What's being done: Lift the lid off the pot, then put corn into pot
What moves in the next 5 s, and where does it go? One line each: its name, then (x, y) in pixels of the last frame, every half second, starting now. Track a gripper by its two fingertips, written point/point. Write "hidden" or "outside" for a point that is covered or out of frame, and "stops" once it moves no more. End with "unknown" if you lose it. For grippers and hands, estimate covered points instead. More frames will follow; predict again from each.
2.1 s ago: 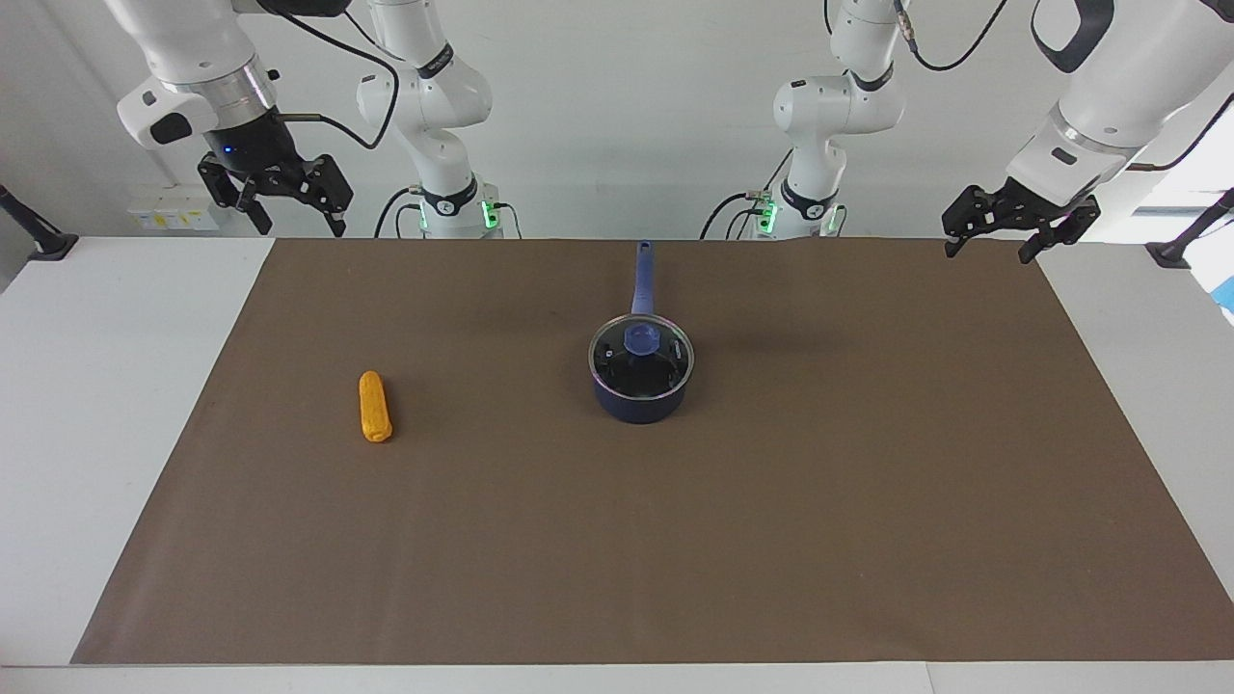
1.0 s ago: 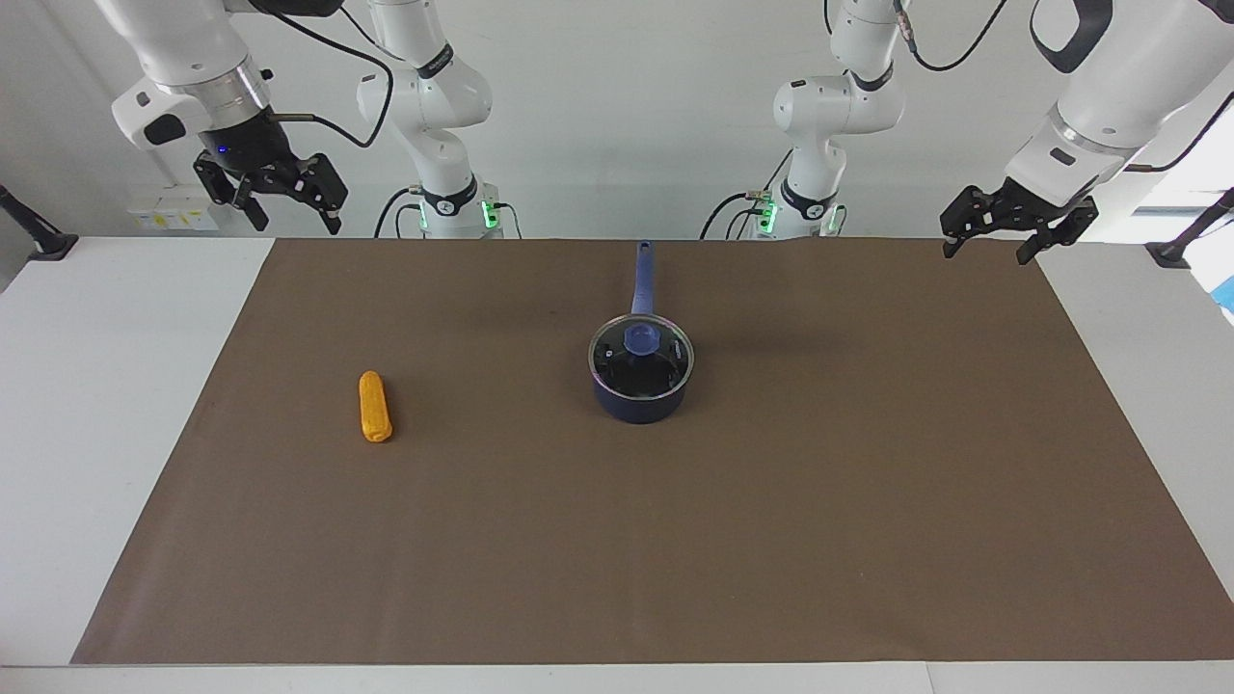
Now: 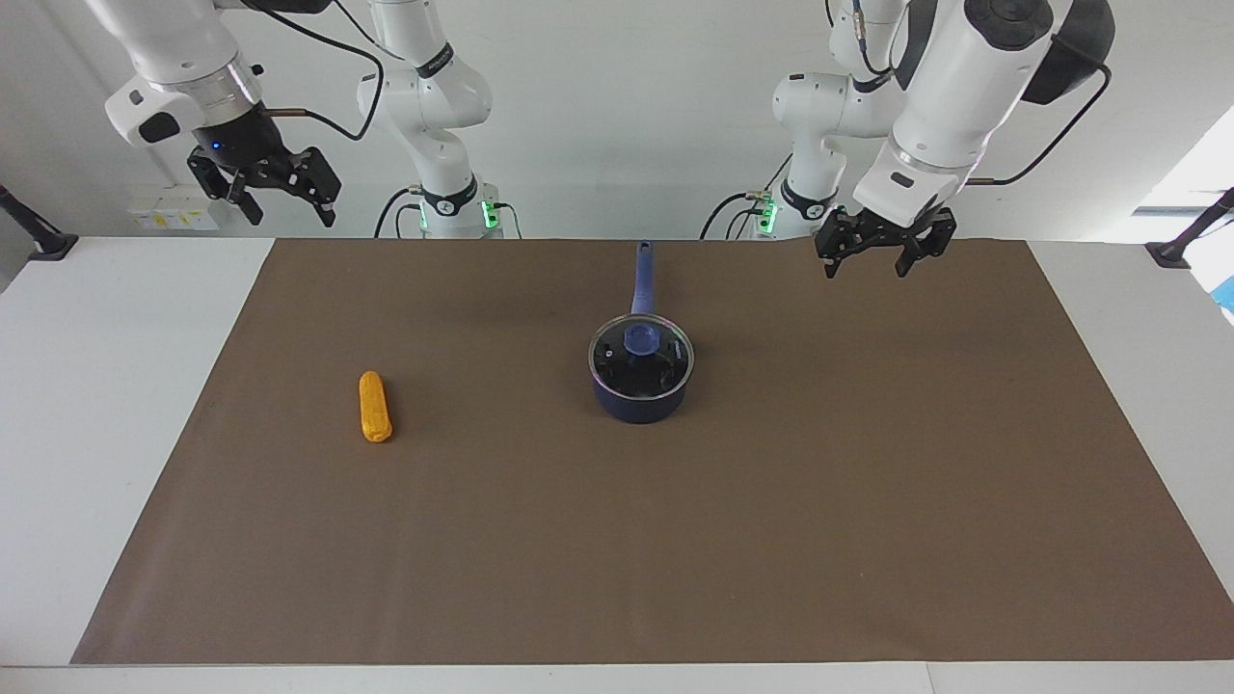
robot's left gripper: (835, 273)/(901, 272) (776, 298)/(838, 293) (714, 323)/(771, 313) (654, 336)/(710, 329) (628, 345)/(683, 340) (620, 348)/(673, 344) (614, 348)/(667, 344) (619, 350)/(663, 347) stops
robot's right gripper: (260, 219)/(328, 221) (261, 220)/(329, 221) (260, 220)/(327, 222) (257, 231)/(325, 232) (293, 335)/(357, 332) (316, 409)/(376, 401) (349, 436)/(405, 423) (353, 432)/(406, 417) (359, 429)/(392, 419) (369, 429)/(392, 421) (369, 429)/(392, 421)

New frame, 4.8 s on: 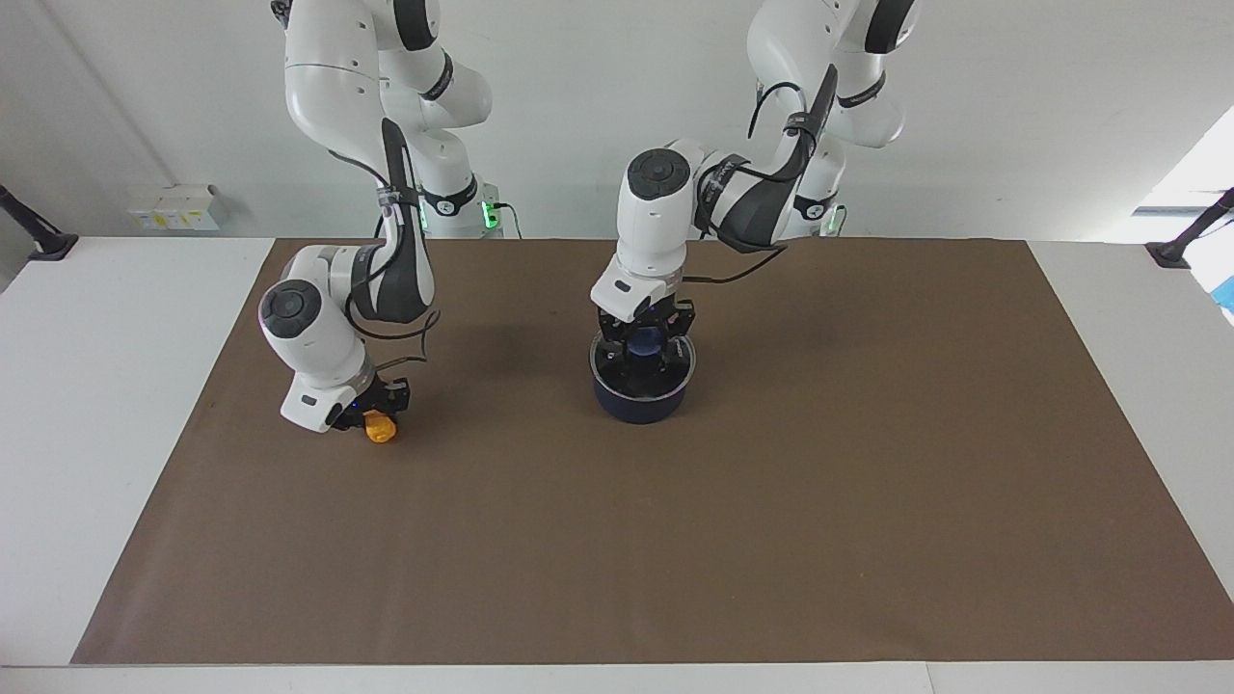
glass lid with blue knob: (642, 357) (660, 358) (713, 368) (788, 384) (861, 397) (905, 401) (925, 405) stops
yellow corn cob: (376, 409) (371, 410) (377, 390) (429, 360) (526, 335) (616, 324) (638, 343) (642, 353) (644, 357) (646, 361) (641, 370)
robot's left gripper: (625, 352)/(660, 350) (633, 350)/(670, 346) (697, 356)/(735, 352) (775, 376)/(815, 373) (850, 390)/(889, 388) (897, 398)/(933, 396) (921, 403)/(956, 402) (920, 404)/(954, 403) (915, 404)/(967, 403) (915, 399)/(972, 401) (894, 367)/(956, 371)
robot's right gripper: (369, 429)/(392, 421) (367, 429)/(390, 422) (353, 414)/(379, 407) (424, 374)/(450, 370) (518, 350)/(543, 348) (603, 336)/(627, 337) (626, 356)/(649, 356) (629, 367)/(652, 367) (630, 371)/(653, 371) (635, 375)/(658, 375) (620, 377)/(655, 377)

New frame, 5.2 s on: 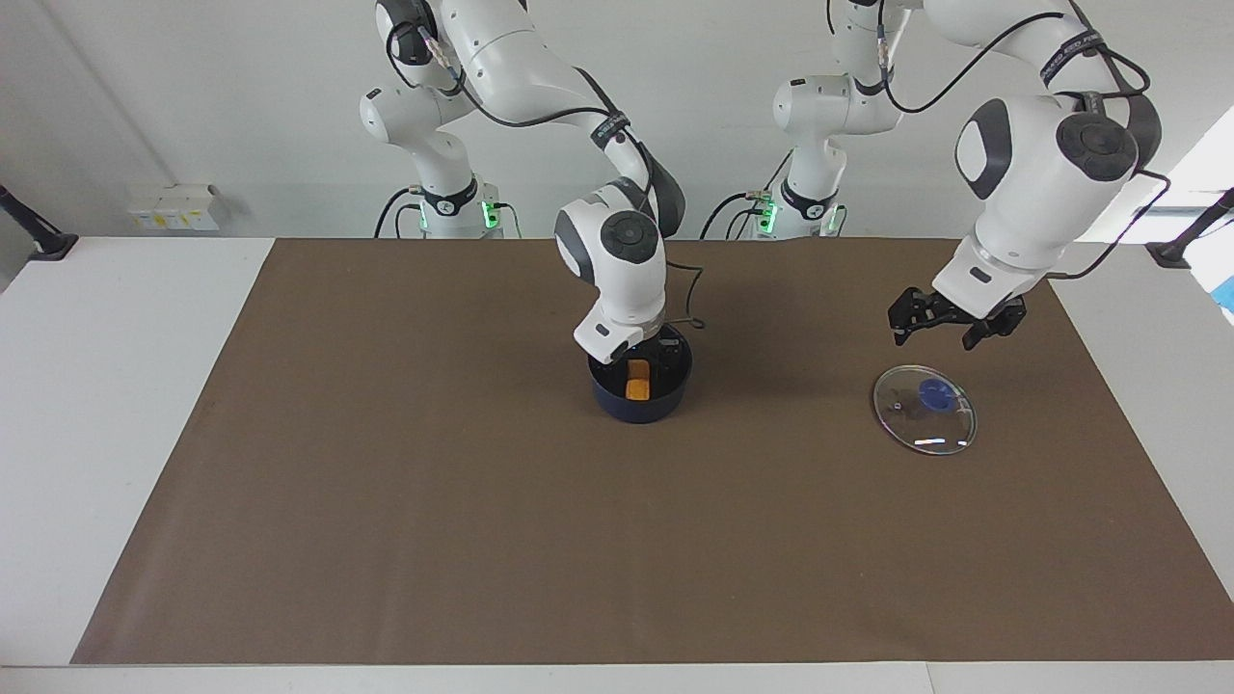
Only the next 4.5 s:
robot's left gripper: (903, 341)/(966, 345) (919, 298)/(986, 301) (927, 269)/(996, 272) (928, 256)/(996, 259) stops
robot's right gripper: (616, 377)/(656, 377) (601, 363)/(655, 363) (505, 323)/(567, 321) (378, 272)/(443, 270) (285, 220)/(353, 223) stops

